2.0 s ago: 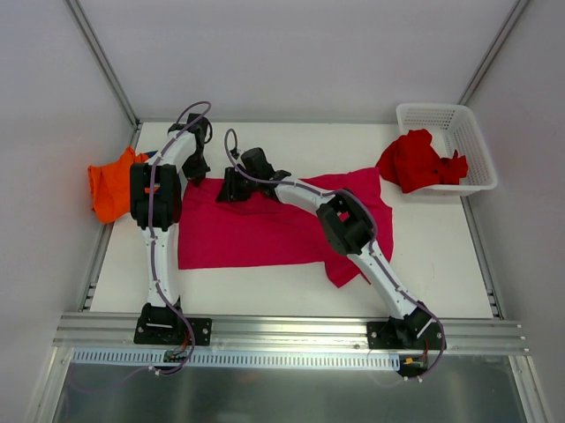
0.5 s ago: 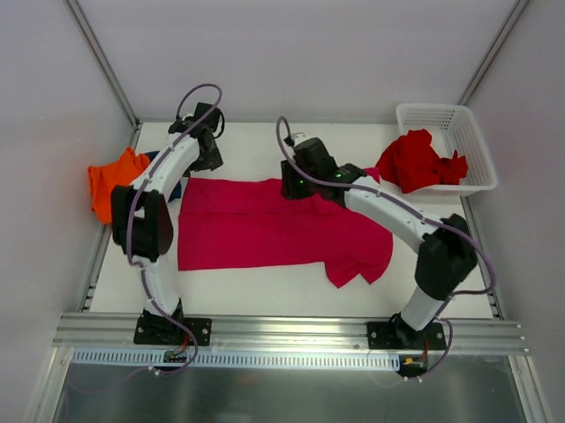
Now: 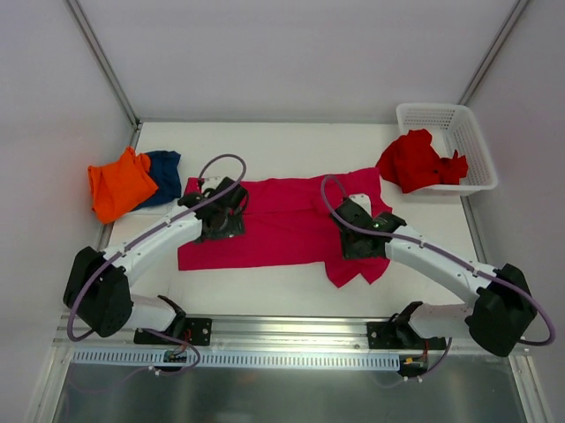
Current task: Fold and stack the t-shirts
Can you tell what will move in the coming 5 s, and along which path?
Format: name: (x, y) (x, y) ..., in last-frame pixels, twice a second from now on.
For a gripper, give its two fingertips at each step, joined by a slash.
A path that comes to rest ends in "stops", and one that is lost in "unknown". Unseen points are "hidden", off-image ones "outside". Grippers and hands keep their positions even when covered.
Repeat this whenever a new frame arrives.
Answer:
robot's left gripper: (205, 237)/(234, 232) (198, 263)/(223, 258) (177, 270)/(202, 262) (173, 275)/(197, 269) (172, 276)/(196, 269) (172, 275)/(196, 269) (173, 274)/(197, 269) (182, 271)/(193, 269) (176, 272)/(198, 268) (180, 272)/(202, 264) (195, 262)/(196, 261)
robot's right gripper: (351, 253)/(363, 252) (360, 277)/(373, 277) (360, 280)/(373, 280) (348, 281)/(361, 281) (348, 277)/(361, 276) (362, 265)/(377, 267) (369, 278)/(383, 280) (371, 277)/(371, 277) (379, 270)/(379, 270) stops

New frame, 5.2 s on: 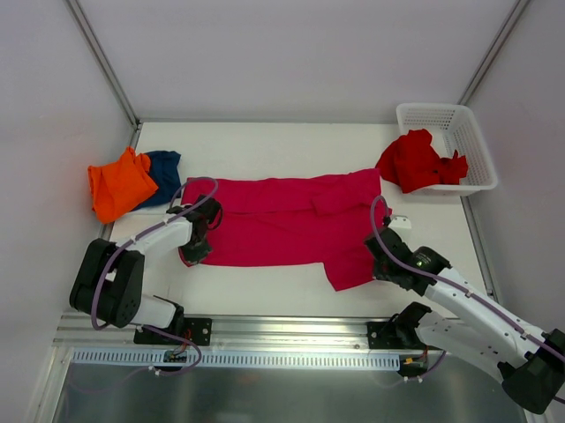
magenta t-shirt: (290, 225) (290, 218) (287, 210) (285, 204) (284, 201) stops
robot's left gripper: (195, 261)/(196, 261) (196, 236)/(196, 236) (195, 214)/(195, 214) (195, 204)/(196, 204) (193, 195)/(194, 195) (177, 200)/(204, 196) (169, 153)/(200, 144) (198, 195)/(199, 195) (199, 206)/(200, 206) (196, 226)/(197, 226) (219, 258)/(220, 258)
robot's right gripper: (381, 268)/(381, 268) (376, 243)/(376, 243) (380, 214)/(380, 214) (372, 192)/(372, 192) (378, 169)/(378, 169) (369, 180)/(381, 179) (377, 144)/(394, 145) (367, 187)/(367, 187) (358, 195)/(358, 195) (353, 191)/(353, 191) (351, 184)/(351, 184)

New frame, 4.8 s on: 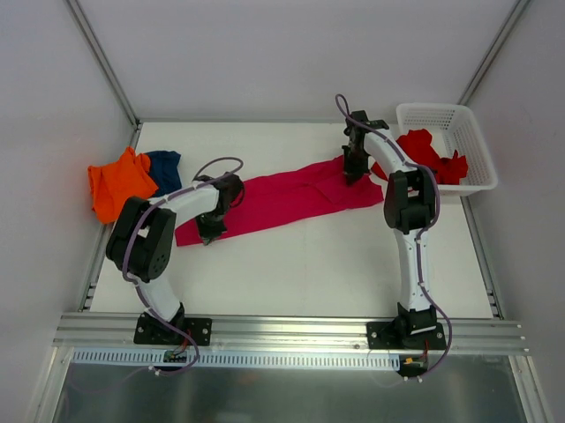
magenta t-shirt: (282, 200) (281, 196) (282, 200) (282, 200) (282, 200) (285, 201) (289, 201) (295, 211) (300, 227) (301, 236) (299, 238)
robot's left gripper: (205, 243)/(206, 243) (218, 265)/(219, 265) (192, 219)/(193, 219) (200, 216)/(202, 215) (202, 225)/(203, 224) (205, 232)/(205, 231) (222, 246)/(223, 246) (244, 265)/(245, 264) (255, 291)/(256, 291) (287, 304)/(288, 304) (307, 303)/(308, 303)
robot's right gripper: (351, 184)/(351, 184) (351, 183)/(351, 183) (352, 185)/(352, 185) (353, 186)/(353, 186) (353, 186)/(353, 186) (351, 181)/(351, 181) (349, 180)/(349, 180) (347, 176)/(347, 176) (349, 174)/(349, 174) (337, 169)/(337, 169) (320, 158)/(321, 159)

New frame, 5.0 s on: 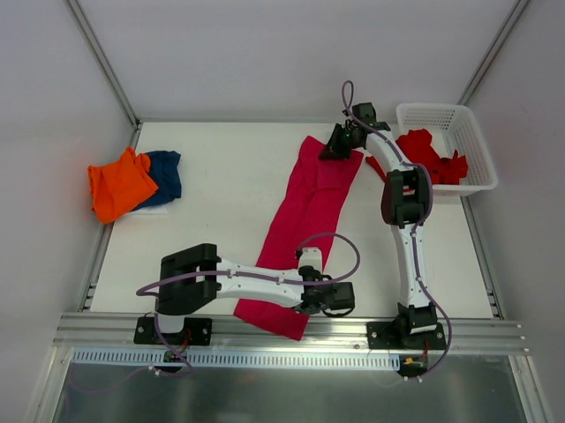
robot's left gripper: (307, 303)/(308, 303) (308, 293)/(310, 293) (274, 283)/(287, 283) (268, 292)/(269, 292) (268, 301)/(269, 301) (287, 301)/(288, 301) (308, 306)/(309, 306) (284, 292)/(311, 299) (258, 217)/(290, 221) (249, 260)/(278, 266) (248, 296)/(275, 303)
robot's right gripper: (320, 158)/(321, 159) (313, 155)/(316, 158) (342, 133)/(342, 133) (342, 171)/(342, 171) (333, 175)/(333, 175) (328, 171)/(328, 171) (317, 167)/(317, 167) (306, 157)/(313, 160) (338, 110)/(367, 110) (350, 254)/(380, 254) (342, 290)/(371, 292)

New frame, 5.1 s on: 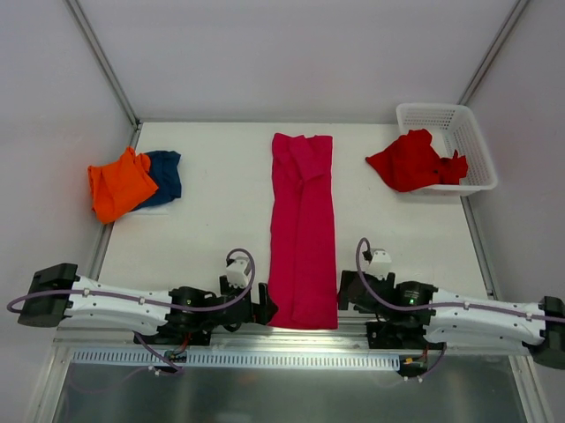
robot's left gripper: (251, 300)/(277, 307) (254, 308)/(279, 313) (258, 312)/(282, 318) (258, 313)/(282, 320) (257, 311)/(282, 321) (246, 252)/(281, 268) (216, 186)/(259, 187) (242, 126)/(280, 131) (261, 192)/(280, 193) (247, 256)/(260, 257) (258, 306)/(277, 307)
robot's right gripper: (339, 297)/(369, 297) (333, 288)/(359, 295) (326, 299)/(357, 301) (333, 323)/(363, 317) (296, 317)/(330, 315) (285, 241)/(324, 238) (303, 165)/(348, 170) (335, 144)/(372, 142) (308, 177)/(330, 169) (328, 251)/(345, 253) (321, 275)/(335, 279)

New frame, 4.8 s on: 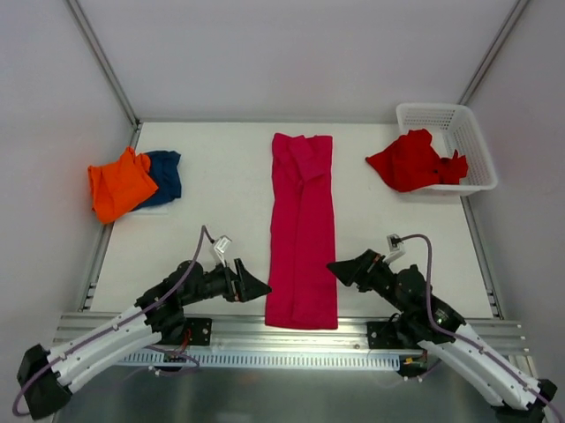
magenta t-shirt: (302, 233) (302, 233) (302, 233) (302, 233) (302, 233) (302, 233) (302, 233) (302, 233) (302, 232) (302, 226) (303, 214)
robot's left gripper: (257, 286)/(271, 287) (261, 309)/(281, 307) (263, 307)/(283, 304) (272, 310)/(290, 308) (270, 311)/(273, 311) (275, 313)/(277, 312) (270, 313)/(279, 313) (275, 314)/(283, 313) (281, 313)/(281, 313) (273, 291)/(274, 291) (282, 268)/(283, 268)
robot's right gripper: (328, 265)/(342, 268) (320, 296)/(343, 301) (327, 294)/(353, 298) (309, 304)/(335, 306) (327, 311)/(333, 312) (327, 314)/(334, 314) (327, 314)/(335, 314) (325, 314)/(333, 315) (330, 315)/(330, 315) (339, 288)/(339, 288) (342, 270)/(342, 270)

